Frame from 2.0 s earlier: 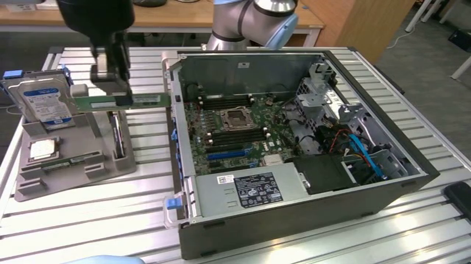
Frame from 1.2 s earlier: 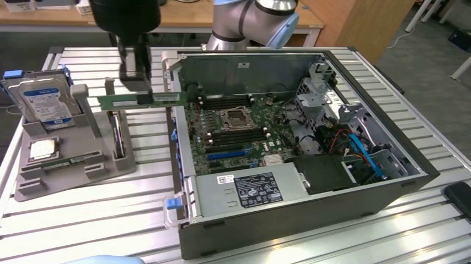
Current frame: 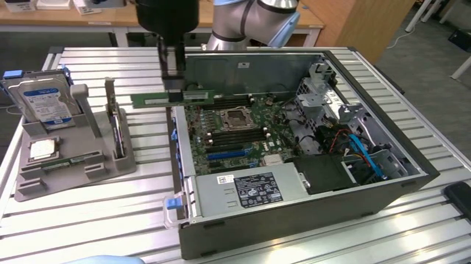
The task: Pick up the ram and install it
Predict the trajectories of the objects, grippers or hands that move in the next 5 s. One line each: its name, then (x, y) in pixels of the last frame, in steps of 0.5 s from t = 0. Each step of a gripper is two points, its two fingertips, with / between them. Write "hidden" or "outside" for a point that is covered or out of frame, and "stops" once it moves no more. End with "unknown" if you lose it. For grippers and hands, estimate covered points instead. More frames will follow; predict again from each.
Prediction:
green RAM stick: (173, 99) (185, 98) (197, 98) (208, 97) (219, 96) (229, 95) (235, 94) (240, 93) (245, 92) (244, 86) (243, 80)
gripper: (174, 98)/(174, 100) (186, 98)/(186, 99) (197, 97)/(197, 98) (208, 96)/(209, 97) (220, 95)/(220, 97) (230, 95)/(230, 96) (239, 94)/(240, 95) (244, 93)/(245, 95) (245, 91)/(245, 92) (244, 85)/(244, 86) (243, 79)/(243, 80)

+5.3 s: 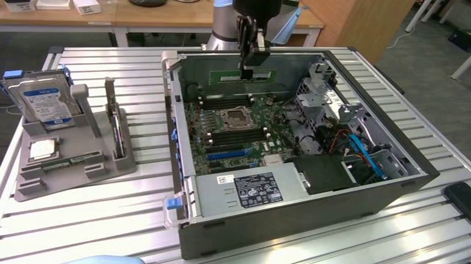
green RAM stick: (243, 76) (242, 75) (243, 76) (243, 78) (243, 81) (243, 85) (243, 88) (243, 91) (242, 93) stops
gripper: (242, 76)/(242, 77) (242, 75)/(242, 76) (242, 75)/(242, 76) (242, 78)/(242, 79) (242, 82)/(242, 83) (242, 85)/(243, 86) (243, 88)/(243, 89) (243, 91)/(243, 92) stops

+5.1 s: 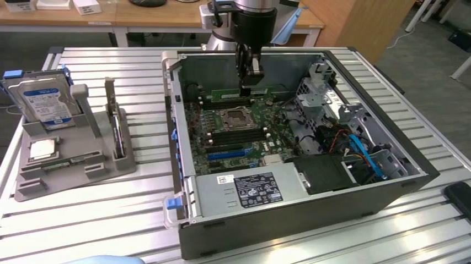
green RAM stick: (241, 95) (241, 96) (240, 99) (240, 102) (239, 105) (238, 108) (238, 111) (238, 114) (237, 116) stops
gripper: (241, 94)/(242, 95) (241, 95)/(241, 96) (240, 98)/(241, 99) (240, 102)/(240, 103) (239, 105)/(239, 106) (238, 108)/(239, 109) (238, 110)/(238, 111) (237, 113)/(237, 114) (237, 116)/(237, 117) stops

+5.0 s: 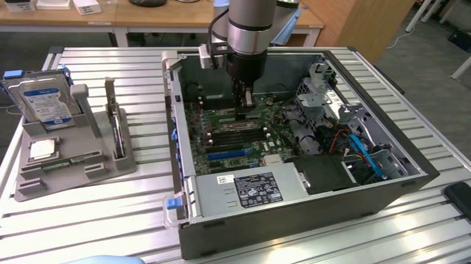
green RAM stick: (237, 119) (238, 119) (238, 121) (239, 122) (239, 124) (239, 126) (239, 128) stops
gripper: (237, 118)/(237, 119) (238, 118)/(238, 119) (239, 120)/(239, 121) (239, 122)/(239, 123) (240, 124)/(240, 125) (240, 126)/(240, 127) stops

